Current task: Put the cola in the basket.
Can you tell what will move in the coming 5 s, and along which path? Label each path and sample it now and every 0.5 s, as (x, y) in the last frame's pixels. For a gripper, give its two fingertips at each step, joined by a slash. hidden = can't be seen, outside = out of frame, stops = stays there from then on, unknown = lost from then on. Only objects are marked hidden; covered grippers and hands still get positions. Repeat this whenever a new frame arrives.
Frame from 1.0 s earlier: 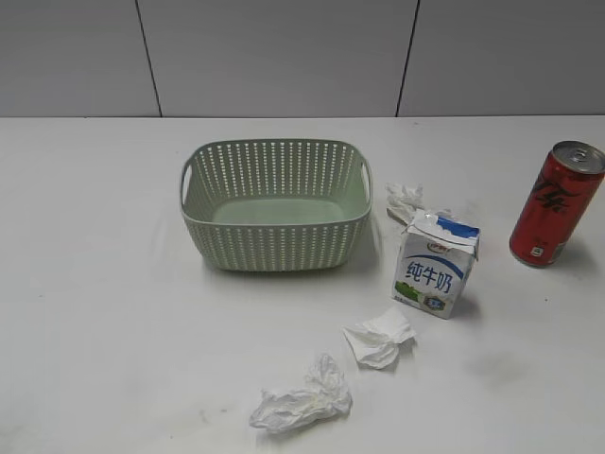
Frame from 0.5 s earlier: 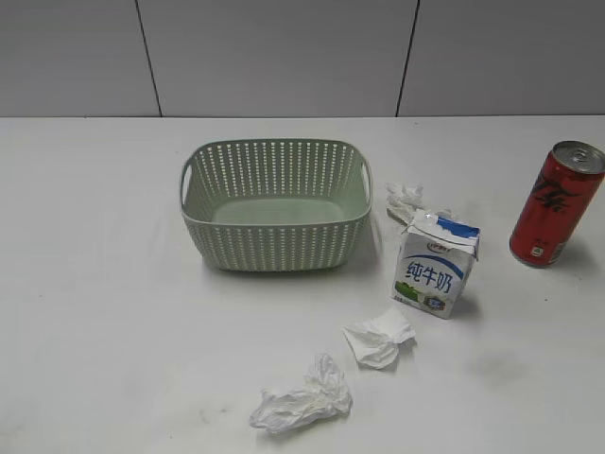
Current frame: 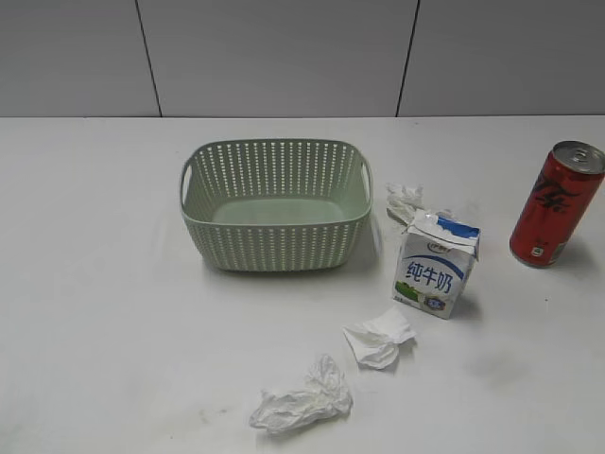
red cola can: (557, 203) (557, 203) (557, 203) (557, 203) (555, 204) (560, 172) (528, 112) (402, 73) (316, 149) (303, 185) (303, 186)
robot's right gripper: outside outside (570, 155)/outside (542, 166)/outside (535, 189)/(591, 194) (539, 188)/(589, 192) (530, 75)/(583, 69) (363, 58)/(412, 46) (281, 151)/(323, 139) (281, 186)/(319, 172) (265, 151)/(316, 134)

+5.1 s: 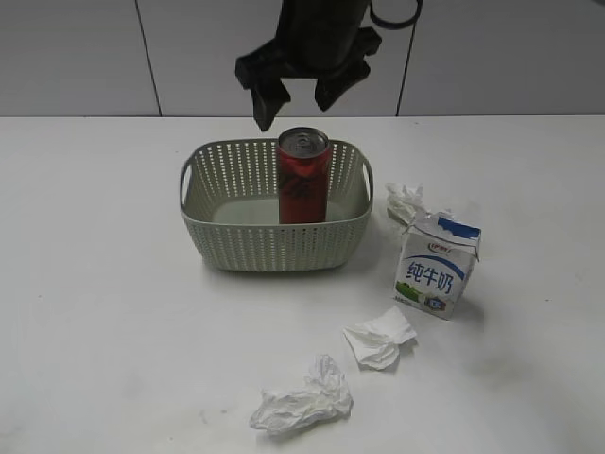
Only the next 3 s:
robot's right gripper: (259, 123)/(311, 107) (422, 7)/(478, 5) outside outside outside outside outside

